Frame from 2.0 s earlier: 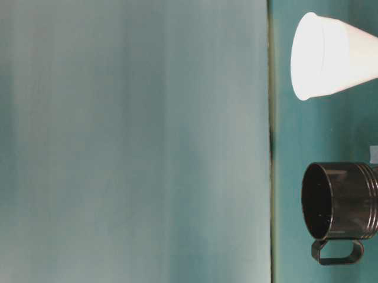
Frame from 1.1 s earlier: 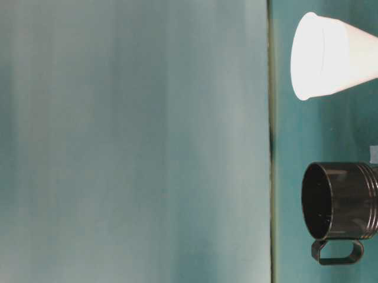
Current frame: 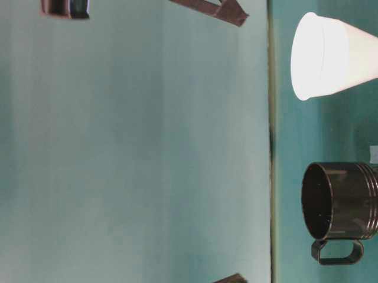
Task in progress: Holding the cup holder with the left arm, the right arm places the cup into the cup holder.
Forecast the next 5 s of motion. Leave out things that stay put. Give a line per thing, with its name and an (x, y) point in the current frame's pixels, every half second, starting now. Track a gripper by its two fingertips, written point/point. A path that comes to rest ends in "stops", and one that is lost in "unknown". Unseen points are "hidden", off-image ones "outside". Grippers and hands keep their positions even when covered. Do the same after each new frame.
robot's left gripper: (225, 282)/(226, 282) (246, 282)/outside (263, 275)/(264, 276) (267, 269)/(268, 270) (279, 248)/(312, 276) (305, 233)/(345, 259) (324, 237)/(366, 261) (322, 238)/(362, 257) (320, 232)/(359, 250) (321, 231)/(361, 248) (324, 229)/(363, 246)
robot's right gripper: (240, 24)/(240, 24) (259, 33)/(259, 33) (263, 43)/(263, 43) (264, 46)/(260, 44) (276, 53)/(261, 48) (293, 63)/(275, 55) (301, 67)/(283, 57) (321, 65)/(299, 56) (322, 68)/(299, 58) (325, 67)/(302, 57) (325, 63)/(303, 54)

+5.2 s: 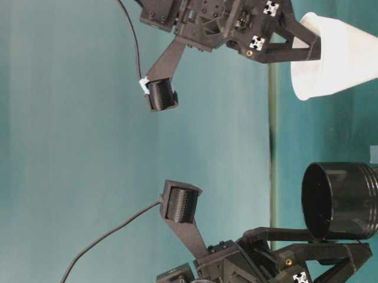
white paper cup: (332, 57) (331, 54) (320, 58) (309, 62) (262, 53) (210, 45) (186, 56) (185, 73) (221, 101) (254, 102) (270, 106)
black cup holder with handle: (343, 205) (341, 202) (337, 197) (333, 193) (314, 173) (293, 149) (293, 126) (293, 111) (293, 111) (297, 111) (303, 113)
robot's left gripper: (325, 229)/(364, 246) (333, 231)/(350, 238) (335, 231)/(346, 236) (329, 227)/(338, 232) (302, 212)/(311, 217) (283, 189)/(290, 193) (282, 163)/(290, 165) (286, 150)/(294, 152) (284, 150)/(292, 152) (288, 151)/(296, 153) (292, 151)/(300, 154)
robot's right gripper: (325, 62)/(303, 53) (317, 62)/(308, 58) (311, 67)/(310, 67) (296, 70)/(295, 69) (244, 69)/(244, 68) (196, 43)/(196, 42) (171, 47)/(172, 46) (181, 73)/(181, 72) (209, 99)/(210, 98) (240, 100)/(241, 99) (256, 110)/(256, 109)

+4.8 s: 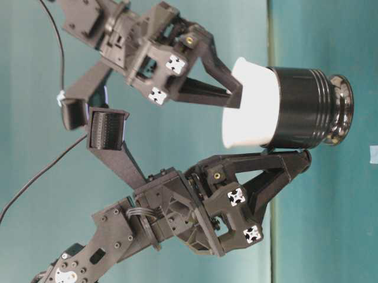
white paper cup: (267, 105) (275, 107) (275, 107) (273, 101) (277, 101) (284, 102) (291, 103) (297, 105) (314, 111) (314, 111) (321, 114)
black cup holder with handle: (301, 112) (306, 113) (307, 113) (307, 110) (309, 110) (314, 110) (319, 109) (325, 109) (343, 116) (342, 115) (347, 119)
robot's left gripper: (289, 151)/(297, 153) (292, 151)/(300, 153) (292, 151)/(300, 154) (288, 148)/(296, 150) (289, 148)/(296, 150) (297, 154)/(305, 156) (319, 160)/(328, 162) (314, 150)/(322, 150) (331, 158)/(340, 159) (337, 159)/(346, 160) (340, 159)/(350, 160)
robot's right gripper: (252, 109)/(252, 108) (256, 110)/(256, 109) (256, 110)/(256, 109) (257, 127)/(256, 101) (254, 126)/(254, 100) (227, 109)/(230, 86) (210, 72)/(217, 55) (207, 50)/(220, 33) (210, 48)/(223, 31) stops

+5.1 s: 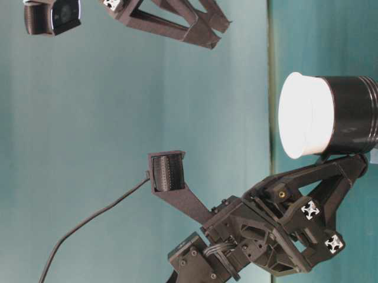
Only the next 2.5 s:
robot's left gripper: (340, 160)/(350, 160) (340, 159)/(350, 160) (329, 160)/(371, 164) (329, 160)/(369, 163) (303, 175)/(337, 181) (284, 191)/(310, 196)
robot's right gripper: (211, 49)/(226, 31) (212, 48)/(226, 30) (211, 50)/(226, 32) (212, 50)/(226, 32) (225, 37)/(237, 21) (222, 39)/(234, 26)

